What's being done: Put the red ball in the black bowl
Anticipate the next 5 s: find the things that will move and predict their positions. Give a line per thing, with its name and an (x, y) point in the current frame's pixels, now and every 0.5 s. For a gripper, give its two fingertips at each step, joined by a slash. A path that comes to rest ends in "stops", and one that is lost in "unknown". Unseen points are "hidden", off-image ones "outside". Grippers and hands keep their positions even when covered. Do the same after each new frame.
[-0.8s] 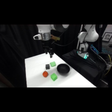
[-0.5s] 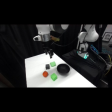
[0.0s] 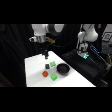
red ball: (45, 74) (45, 74) (45, 74) (45, 74) (45, 74) (45, 74) (45, 74) (44, 73) (43, 69) (45, 66) (49, 63)
black robot gripper: (43, 55)/(47, 59) (41, 59)/(44, 64) (40, 64)/(43, 68) (42, 68)/(44, 72) (43, 70)/(45, 74) (43, 71)/(45, 75) (44, 73)/(45, 75) (43, 71)/(44, 73) (43, 67)/(44, 69) (44, 64)/(45, 66) (49, 62)/(50, 64)

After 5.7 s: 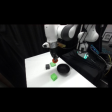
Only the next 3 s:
red ball: (55, 61) (58, 62) (61, 64) (62, 68) (63, 70) stops
black robot gripper: (54, 60)/(56, 61) (57, 61)/(59, 63) (61, 63)/(62, 65) (61, 65)/(64, 67) (60, 66)/(65, 69) (60, 64)/(65, 67) (59, 60)/(64, 63)

